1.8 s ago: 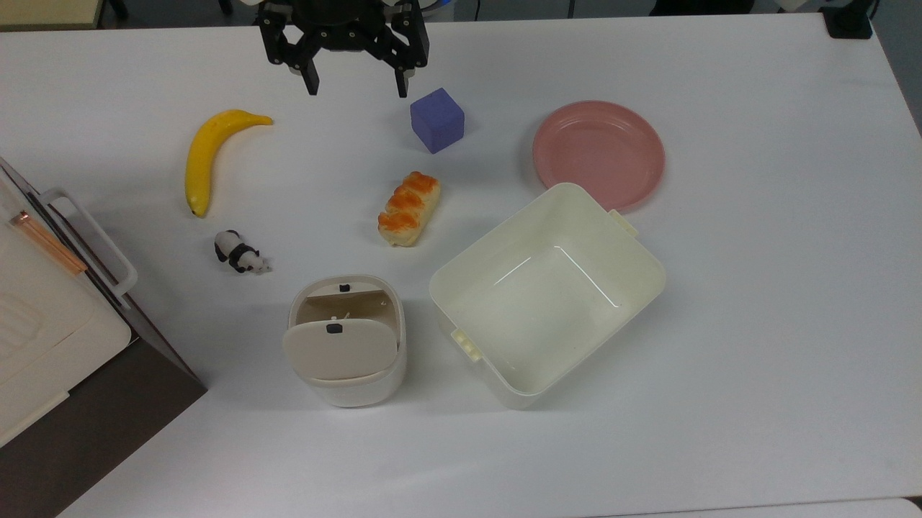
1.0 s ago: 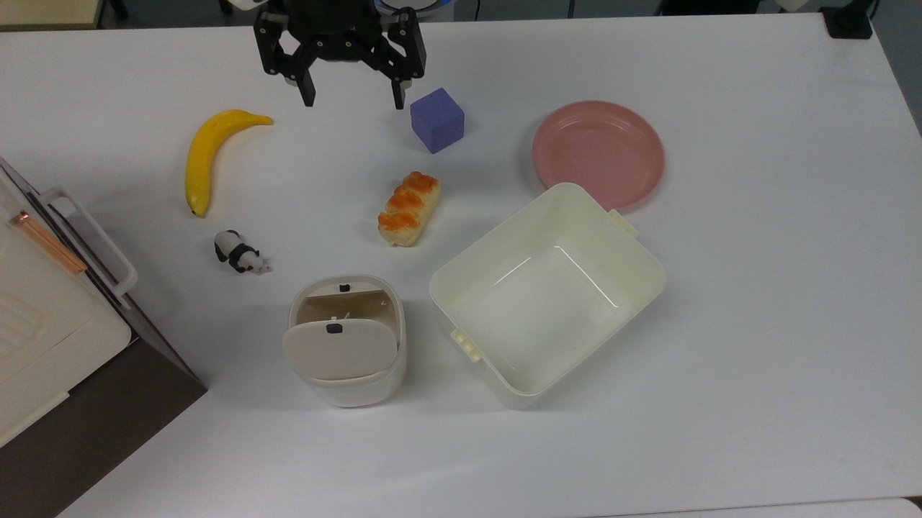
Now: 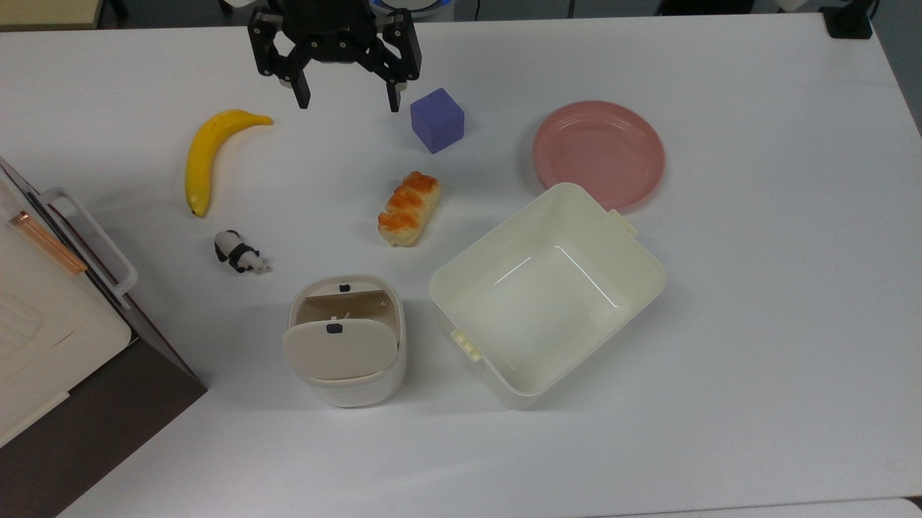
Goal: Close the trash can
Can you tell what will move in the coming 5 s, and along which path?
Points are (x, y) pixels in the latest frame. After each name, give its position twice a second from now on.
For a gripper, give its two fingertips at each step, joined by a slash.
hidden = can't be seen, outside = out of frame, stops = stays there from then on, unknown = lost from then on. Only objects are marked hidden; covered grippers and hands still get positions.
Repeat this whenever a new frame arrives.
gripper: (309, 103)/(392, 106) (311, 104)/(394, 106) (309, 105)/(392, 107) (342, 124)/(399, 126) (378, 183)/(379, 183) (366, 228)/(367, 228) (326, 316)/(326, 316) (310, 340)/(311, 340) (322, 343)/(322, 343) (338, 323)/(339, 323) (340, 307)/(341, 307)

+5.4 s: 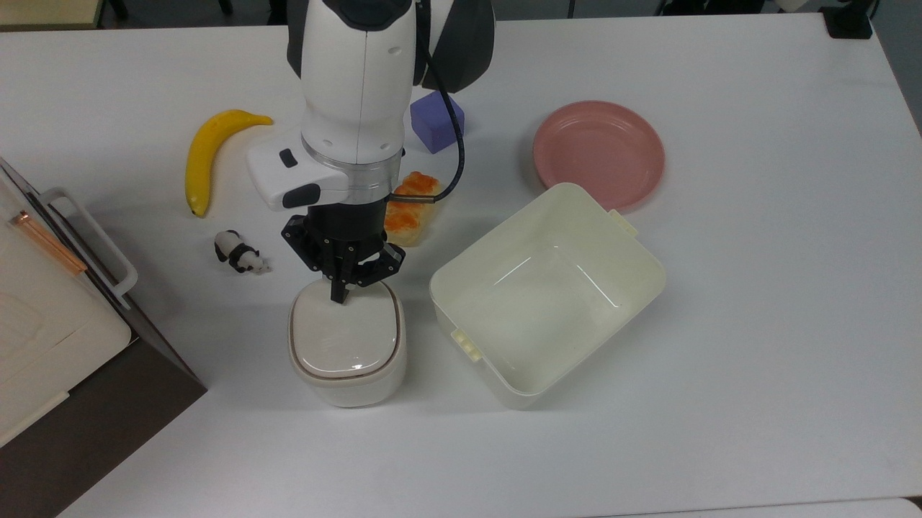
gripper: (340, 297)/(340, 297) (340, 296)/(340, 296) (341, 294)/(342, 294) (340, 294)/(340, 294) (323, 253)/(324, 253) (354, 133)/(358, 134) (353, 116)/(381, 118) (327, 106)/(408, 111) (326, 105)/(408, 110) (323, 106)/(406, 110) (322, 122)/(406, 122)

